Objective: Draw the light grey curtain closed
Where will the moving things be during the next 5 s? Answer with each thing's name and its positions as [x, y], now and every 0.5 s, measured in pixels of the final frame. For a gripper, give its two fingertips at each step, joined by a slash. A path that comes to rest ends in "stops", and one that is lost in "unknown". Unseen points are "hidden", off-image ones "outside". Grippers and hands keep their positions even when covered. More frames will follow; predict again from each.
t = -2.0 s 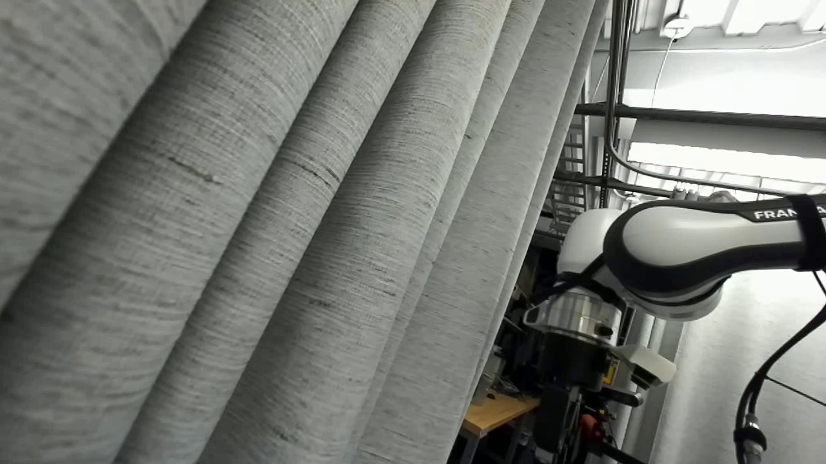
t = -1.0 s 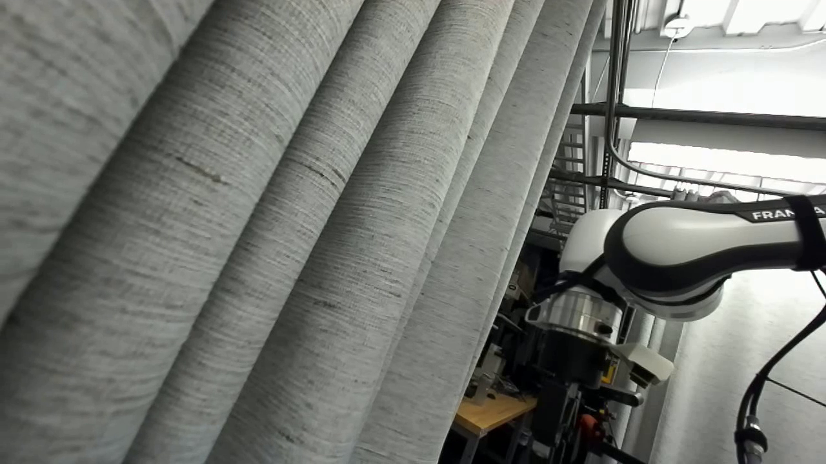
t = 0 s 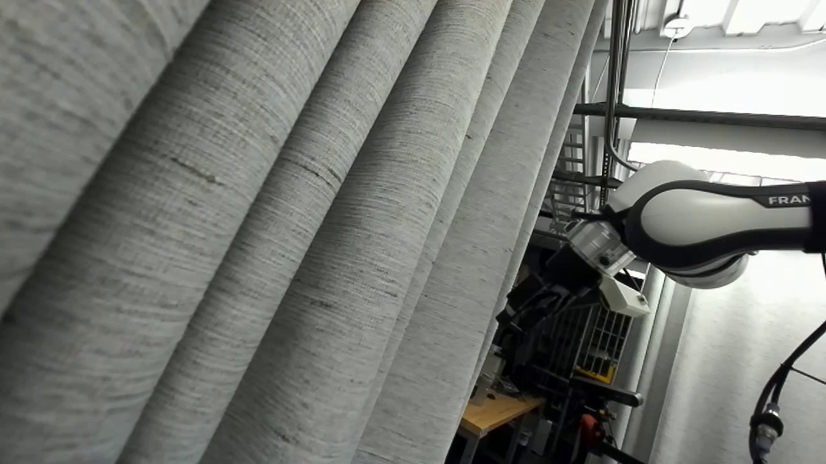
light grey curtain: [268, 220] [268, 220] [268, 220] [268, 220] [268, 220] [269, 220] [272, 220] [274, 220] [292, 223] [320, 228] [313, 229]
gripper: [526, 327]/[501, 325] [525, 327]/[500, 325] [521, 304]/[495, 300] [524, 249]/[498, 239] [520, 199]/[496, 185] [541, 144]/[519, 127] [536, 136]/[526, 129] [536, 145]/[536, 145] [594, 174]/[593, 174] [650, 181]/[649, 180] [621, 181]/[621, 180]

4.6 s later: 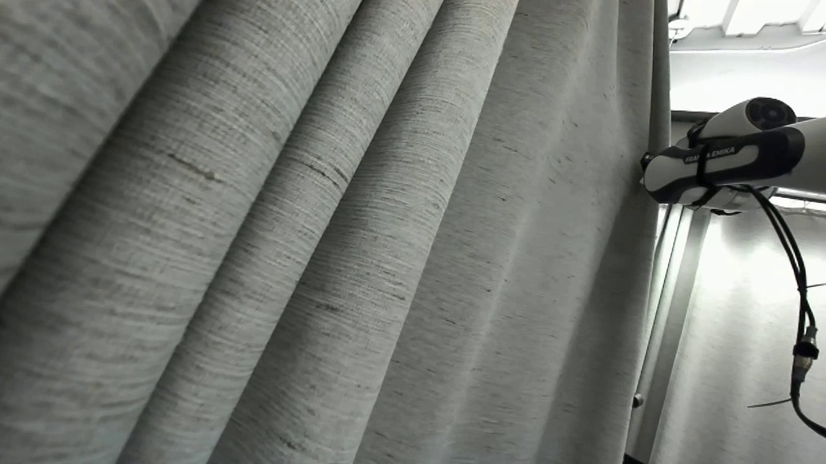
light grey curtain: [325, 229] [309, 229] [307, 226] [324, 227] [325, 231] [305, 230] [305, 227] [315, 226] [304, 226] [294, 226] [285, 223]
gripper: [651, 181]/[651, 180] [610, 180]/[610, 180] [618, 187]/[617, 186] [680, 196]/[680, 195] [658, 196]/[657, 196] [589, 187]/[588, 187] [617, 198]/[617, 198] [657, 200]/[657, 200] [614, 201]/[613, 201] [572, 198]/[572, 198] [560, 198]/[559, 198]

